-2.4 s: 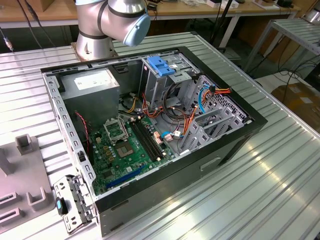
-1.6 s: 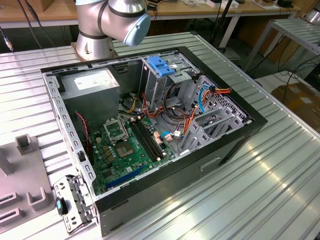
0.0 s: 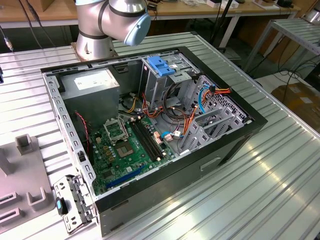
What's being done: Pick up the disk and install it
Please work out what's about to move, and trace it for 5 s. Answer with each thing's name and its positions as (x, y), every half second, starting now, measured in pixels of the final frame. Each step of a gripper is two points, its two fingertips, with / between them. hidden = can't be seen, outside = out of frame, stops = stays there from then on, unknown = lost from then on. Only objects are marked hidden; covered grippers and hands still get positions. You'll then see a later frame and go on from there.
hard disk in blue caddy: (1, 75) (2, 73) (2, 72) (3, 70) (4, 68) (5, 66) (5, 64) (6, 62) (7, 60) (9, 57) (11, 54)

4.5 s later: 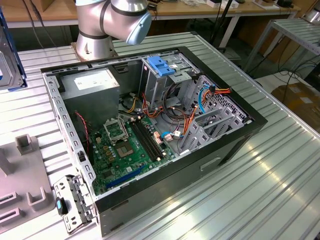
hard disk in blue caddy: (9, 57) (11, 54) (12, 51) (14, 50) (15, 48) (17, 47) (18, 47) (20, 46) (22, 46) (24, 46) (26, 47)

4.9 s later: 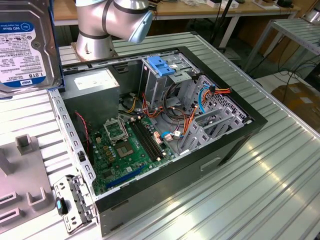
hard disk in blue caddy: (26, 47) (28, 47) (31, 48) (33, 48) (36, 48) (38, 48) (42, 49) (46, 49) (49, 50) (53, 50) (58, 51)
gripper: outside outside outside outside outside/(1, 40) (3, 28)/(6, 41) (8, 29)/(12, 41) (13, 29)/(17, 41) (19, 29)/(23, 41) (24, 30)/(28, 41) (30, 30)/(34, 42)

